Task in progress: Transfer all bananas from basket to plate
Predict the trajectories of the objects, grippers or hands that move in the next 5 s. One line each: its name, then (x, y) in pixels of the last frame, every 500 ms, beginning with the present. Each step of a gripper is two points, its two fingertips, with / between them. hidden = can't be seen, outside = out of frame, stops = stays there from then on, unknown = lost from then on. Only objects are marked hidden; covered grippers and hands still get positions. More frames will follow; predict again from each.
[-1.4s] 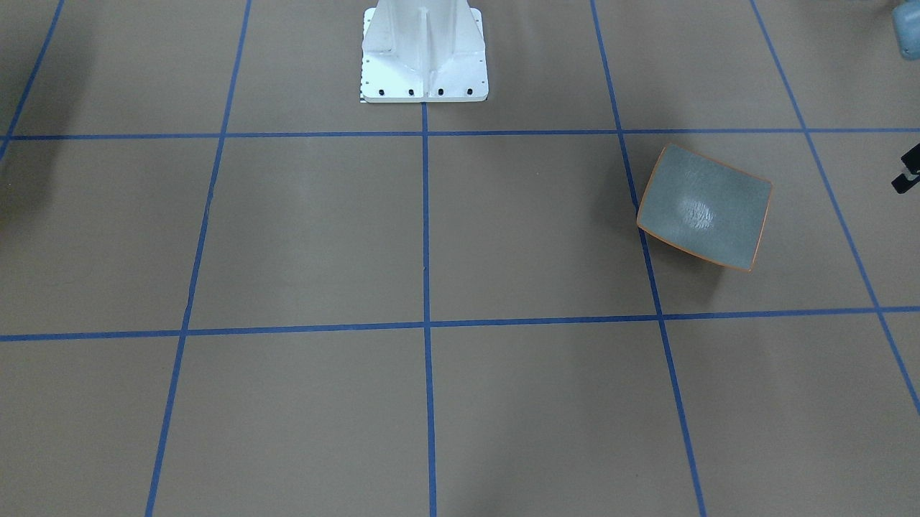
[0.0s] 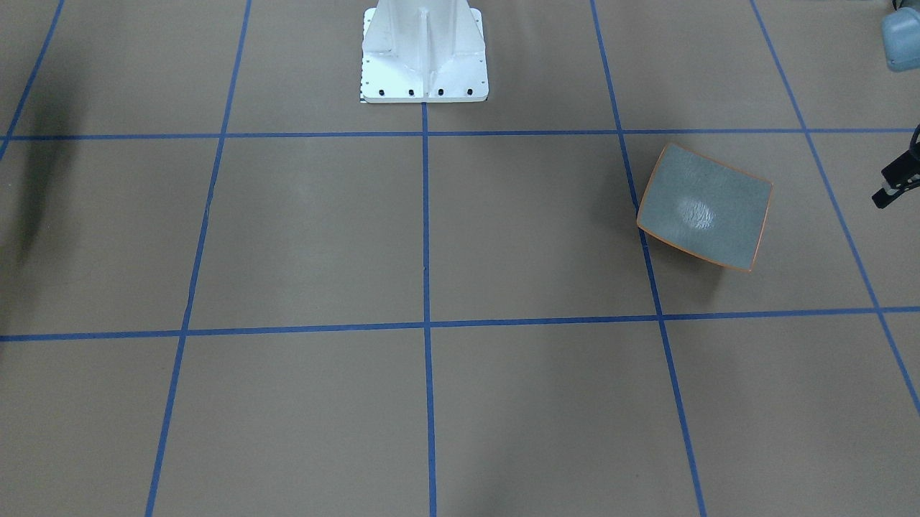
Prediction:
slim bright yellow banana: hidden (70, 251) (154, 237) (285, 214) (416, 192) (446, 179) (463, 171) (477, 170) (496, 175) (519, 184) (542, 193)
robot's left gripper: outside/(878, 203) (845, 237)/(791, 235) (683, 234)/(634, 229) (595, 231)/(546, 223) (556, 218)/(510, 204) (530, 200)/(488, 179) (514, 190)/(472, 166) (498, 179)/(458, 156) (483, 173)/(459, 159) (478, 171)/(461, 162) (512, 193)/(495, 187)
robot's right gripper: outside (42, 212)/(22, 217) (214, 215)/(196, 219) (372, 186)/(355, 191) (442, 159)/(425, 165) (466, 143)/(448, 152) (483, 133)/(466, 143) (498, 131)/(480, 141) (501, 130)/(483, 140) (501, 123)/(466, 144) (442, 111)/(400, 138)

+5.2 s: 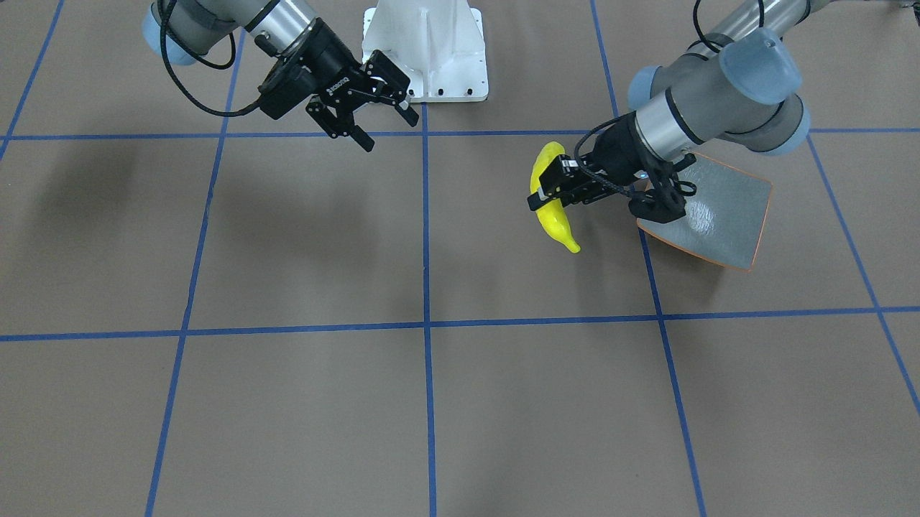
slim bright yellow banana: (551, 197) (610, 204) (664, 203) (720, 205) (720, 212) (714, 210) (708, 207) stops
robot's left gripper: (541, 206)/(525, 202) (605, 219)/(588, 217) (687, 203)/(667, 203) (719, 207)/(698, 209) (724, 217)/(703, 219) (725, 221)/(705, 224) (730, 225)/(708, 229) (744, 224)/(694, 230) (738, 221)/(688, 225) stops
robot's right gripper: (417, 123)/(376, 147) (367, 156)/(327, 172) (352, 171)/(312, 184) (336, 184)/(296, 193) (336, 189)/(296, 197) (337, 190)/(296, 198) (335, 191)/(295, 199) (321, 194)/(281, 201) (245, 203)/(202, 207) (97, 204)/(46, 211) outside

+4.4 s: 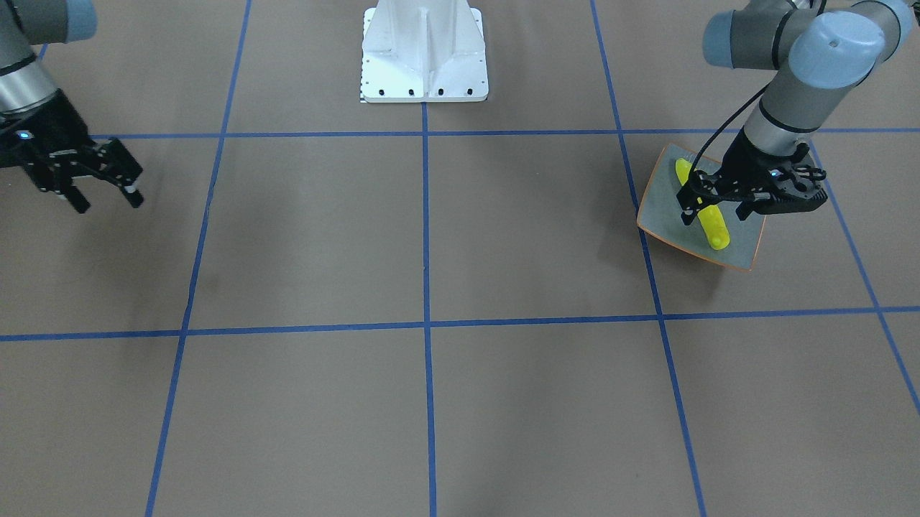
curved golden yellow banana: hidden hidden hidden hidden hidden hidden hidden hidden hidden (127, 229) (335, 211)
robot's left gripper: (736, 217)/(686, 221) (735, 217)/(684, 220) (734, 218)/(684, 221) (735, 218)/(684, 221) (736, 218)/(685, 221) (735, 217)/(684, 221) (731, 217)/(681, 220) (690, 227)/(639, 229) (595, 229)/(545, 228) (511, 224)/(460, 212) (473, 213)/(422, 193)
robot's right gripper: (143, 206)/(93, 211) outside outside outside outside outside outside outside outside (194, 220)/(174, 228) (344, 196)/(324, 204)

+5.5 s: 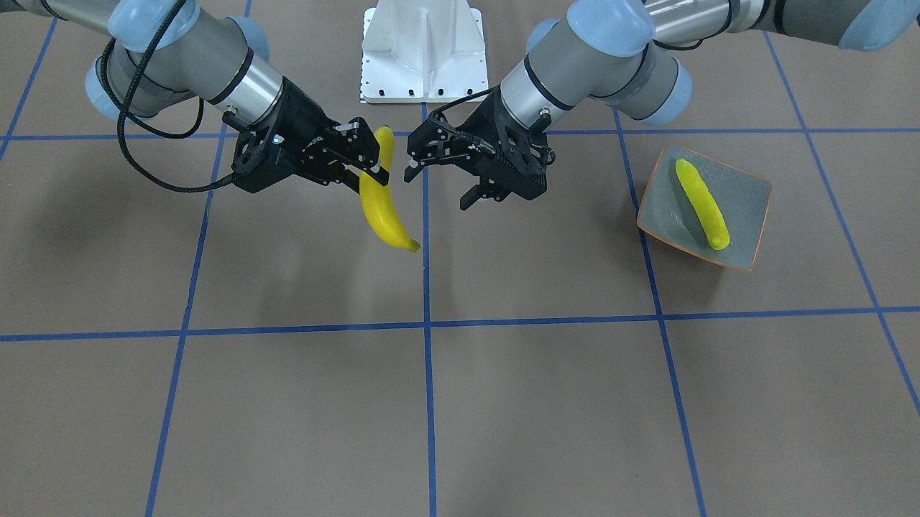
curved golden yellow banana: (381, 195) (389, 193) (397, 190) (405, 182) (412, 173) (413, 172) (413, 173) (430, 176) (532, 190) (633, 203) (711, 207)
robot's left gripper: (458, 201)/(408, 174) (453, 191)/(403, 169) (447, 185)/(398, 170) (438, 182)/(390, 172) (434, 184)/(388, 176) (426, 185)/(389, 178) (415, 183)/(393, 179) (423, 185)/(401, 182) (531, 206)/(511, 204) (636, 224)/(616, 224) (734, 213)/(709, 216)
robot's right gripper: (389, 179)/(369, 188) (396, 175)/(376, 185) (404, 171)/(384, 181) (411, 161)/(391, 172) (415, 152)/(395, 164) (416, 151)/(396, 163) (419, 147)/(396, 161) (407, 118)/(364, 149) (349, 134)/(307, 159) (323, 152)/(282, 173) (320, 158)/(278, 178)

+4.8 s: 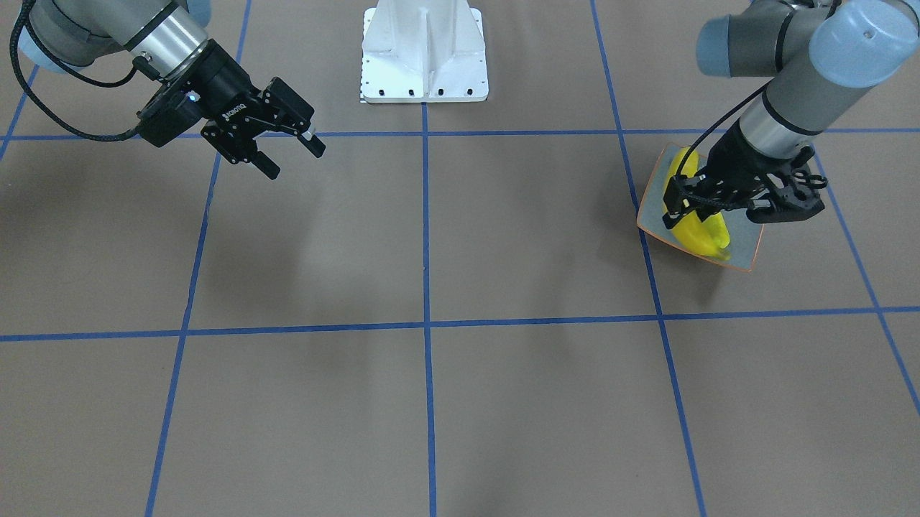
curved golden yellow banana: (690, 211) (737, 202) (754, 199) (753, 201) (752, 202) (752, 203) (739, 202) (723, 201) (714, 201) stops
robot's left gripper: (697, 221)/(674, 223) (755, 208)/(729, 212) (754, 203)/(729, 207) (751, 202)/(727, 207) (755, 204)/(731, 209) (757, 204)/(732, 209) (774, 203)/(728, 213) (765, 205)/(710, 216) (730, 203)/(674, 209) (689, 196)/(635, 198) (684, 195)/(631, 198)
robot's right gripper: (321, 156)/(280, 176) (318, 163)/(277, 182) (316, 166)/(274, 184) (315, 167)/(274, 184) (316, 166)/(274, 184) (316, 166)/(274, 184) (316, 165)/(275, 184) (306, 165)/(265, 182) (233, 177)/(190, 190) (103, 185)/(52, 195) outside

